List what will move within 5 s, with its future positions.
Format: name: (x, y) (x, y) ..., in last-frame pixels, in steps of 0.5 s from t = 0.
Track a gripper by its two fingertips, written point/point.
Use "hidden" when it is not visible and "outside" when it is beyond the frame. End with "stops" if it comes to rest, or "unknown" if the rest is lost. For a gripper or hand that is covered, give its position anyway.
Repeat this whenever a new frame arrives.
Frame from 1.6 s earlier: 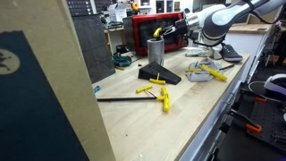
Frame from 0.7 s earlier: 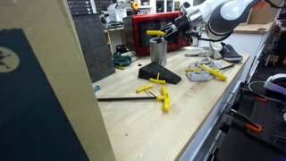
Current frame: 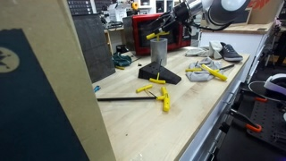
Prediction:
gripper: (153, 25)/(155, 33) (149, 11)/(150, 19) (145, 14)/(148, 24) (139, 25)/(144, 39) (137, 28)/(143, 42) (143, 24)/(152, 35) (154, 14)/(167, 21) (161, 12)/(175, 16) (156, 14)/(167, 19) (155, 16)/(166, 21) (156, 22)/(164, 26)

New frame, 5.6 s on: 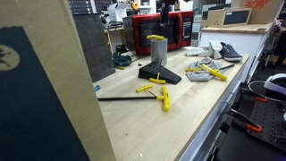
large yellow T-handle hex key: (156, 47) (156, 47) (156, 47) (156, 47) (156, 47) (157, 47) (157, 47) (157, 38) (157, 25) (156, 13) (151, 14)
gripper: (160, 26)/(160, 31) (156, 30)/(152, 35) (156, 27)/(149, 32) (158, 32)/(150, 36) (160, 34)/(152, 38) (158, 37)/(154, 39) (158, 38)/(156, 39) (157, 34)/(155, 35) (155, 21)/(153, 22) (158, 3)/(156, 4) outside

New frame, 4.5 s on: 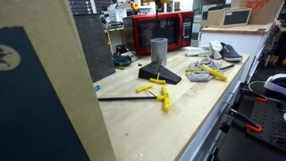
large yellow T-handle hex key: (156, 13) (151, 14) (147, 18) (158, 33) (163, 40) (160, 43) (158, 43) (158, 38) (157, 40) stops
gripper: (158, 1)/(157, 3) outside (151, 9)/(151, 9) (161, 21)/(162, 21) (166, 29)/(167, 29) (161, 30)/(163, 30) (160, 30)/(161, 30) (160, 26)/(161, 27) (160, 29)/(161, 30) (158, 29)/(158, 29) (159, 31)/(160, 31)

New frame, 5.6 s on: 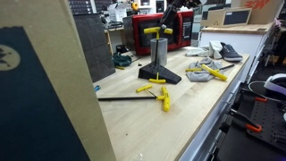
large yellow T-handle hex key: (157, 45) (157, 46) (155, 46) (156, 48) (156, 49) (156, 50) (156, 51) stops
gripper: (160, 33)/(160, 34) (159, 35)/(160, 35) (157, 35)/(158, 35) (158, 37)/(159, 37) (157, 38)/(159, 38) (158, 40)/(163, 41) (158, 40)/(171, 42) (153, 28)/(165, 35) (148, 24)/(160, 33) (156, 39)/(169, 44) (171, 42)/(175, 44)

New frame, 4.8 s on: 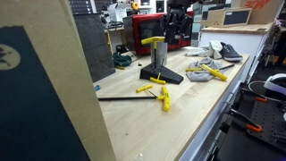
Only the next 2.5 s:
large yellow T-handle hex key: (155, 53) (154, 53) (154, 53) (152, 53) (150, 55) (150, 55)
black wedge tool stand: (160, 74) (160, 74) (160, 74) (159, 73) (155, 76) (155, 77)
small yellow T-handle hex key: (159, 76) (159, 76) (159, 76) (159, 76) (154, 79) (153, 80)
gripper: (166, 42)/(173, 45) (174, 42)/(174, 42) (169, 42)/(169, 42) (166, 40)/(166, 41) (165, 43)/(165, 43) (167, 44)/(172, 46)

